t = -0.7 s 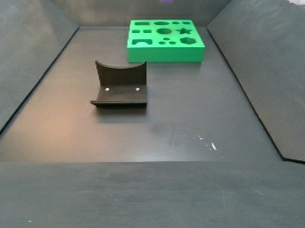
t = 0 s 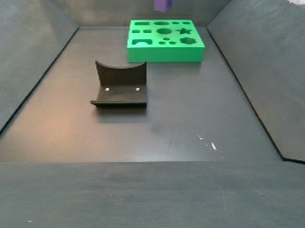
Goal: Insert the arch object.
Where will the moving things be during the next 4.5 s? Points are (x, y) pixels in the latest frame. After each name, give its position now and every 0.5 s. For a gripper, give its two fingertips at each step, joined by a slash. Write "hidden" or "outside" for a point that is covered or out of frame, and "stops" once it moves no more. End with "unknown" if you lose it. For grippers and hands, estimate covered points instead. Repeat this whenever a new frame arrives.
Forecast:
purple arch block: (163, 5) (154, 8) (144, 11) (136, 14) (137, 16) (141, 19) (143, 21) (142, 22) (143, 25) (144, 27)
robot gripper: outside outside outside outside outside (142, 1)/(142, 0) (143, 5)/(143, 2) (142, 11)/(142, 8) (143, 18)/(143, 15) (144, 22)/(144, 19)

